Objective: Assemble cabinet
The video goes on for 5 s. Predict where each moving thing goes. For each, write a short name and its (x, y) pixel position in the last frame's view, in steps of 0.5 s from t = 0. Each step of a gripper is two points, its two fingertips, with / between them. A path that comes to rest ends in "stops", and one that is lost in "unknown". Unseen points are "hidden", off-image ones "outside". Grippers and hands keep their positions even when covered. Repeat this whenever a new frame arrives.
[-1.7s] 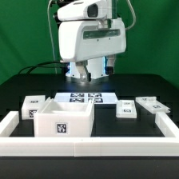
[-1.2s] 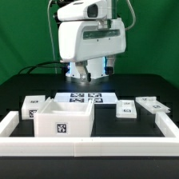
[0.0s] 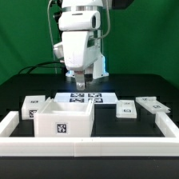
white cabinet body: (65, 118) (65, 118) (65, 118) (65, 118) (65, 118) (65, 116) (66, 116) (75, 117) (86, 119) (101, 120) (124, 122)
gripper: (82, 88)/(87, 81) (74, 97)/(77, 89) (76, 102)/(79, 93) (78, 111)/(82, 100) (79, 112)/(83, 103) (81, 109)/(81, 107) (81, 108)/(81, 107) (87, 109)/(87, 109) (91, 110)/(91, 110) (107, 111)/(107, 110) (127, 112)/(127, 112)

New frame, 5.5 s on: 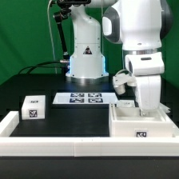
gripper: (144, 116)/(144, 115) (143, 114)/(143, 113) (142, 102)/(138, 96) (142, 91)/(138, 85) (143, 92)/(138, 86) (160, 94)/(149, 88) (158, 97)/(147, 90) (161, 100)/(149, 93) (158, 105)/(146, 96) (152, 102)/(149, 100) (150, 102)/(149, 101)

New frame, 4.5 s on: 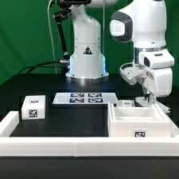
white cabinet door panel: (152, 105) (151, 103) (148, 101) (143, 98) (138, 95) (137, 95) (139, 96) (140, 98) (142, 98) stops
gripper: (152, 102)/(149, 100) (150, 102)/(149, 101) (146, 94)/(145, 94) (132, 86)/(132, 85) (133, 89)/(133, 88) (136, 91)/(136, 90) (137, 93)/(136, 93) (138, 94)/(138, 93) (139, 94)/(139, 93) (141, 94)/(141, 93) (141, 94)/(141, 93)

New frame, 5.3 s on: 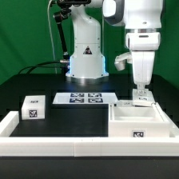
white cabinet door panel: (143, 98) (144, 100) (143, 102) (144, 103) (146, 107) (148, 110) (149, 112) (151, 114) stops
gripper: (141, 93)/(141, 93) (142, 96)/(142, 95) (141, 99)/(140, 98) (142, 99)/(142, 98) (143, 103)/(143, 102) (144, 105)/(144, 104) (146, 108)/(145, 107) (147, 110)/(147, 109) (149, 112)/(146, 107) (147, 97)/(142, 89) (140, 91)/(136, 84)

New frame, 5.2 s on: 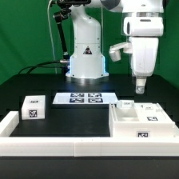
white cabinet door panel: (126, 109) (126, 109) (126, 109) (126, 109) (126, 109) (126, 109) (126, 109) (126, 106) (122, 96) (120, 95) (122, 96)
gripper: (140, 92)/(136, 84) (133, 89)/(131, 83) (131, 94)/(129, 87) (128, 102)/(127, 93) (128, 109)/(127, 99) (127, 108)/(127, 102) (127, 106)/(127, 105) (127, 103)/(127, 102) (123, 91)/(123, 90) (120, 92)/(120, 91) (121, 92)/(121, 91)

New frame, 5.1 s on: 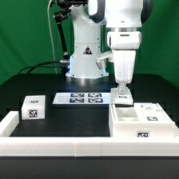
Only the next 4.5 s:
white cabinet door panel: (122, 96) (121, 98) (121, 99) (122, 100) (123, 102) (124, 104) (125, 106) (127, 109) (128, 111) (129, 114)
gripper: (122, 92)/(122, 92) (122, 93)/(122, 93) (122, 96)/(121, 95) (122, 96)/(122, 95) (122, 96)/(121, 95) (122, 98)/(122, 97) (124, 102)/(124, 101) (124, 102)/(124, 101) (127, 108)/(126, 107) (128, 111)/(128, 110)

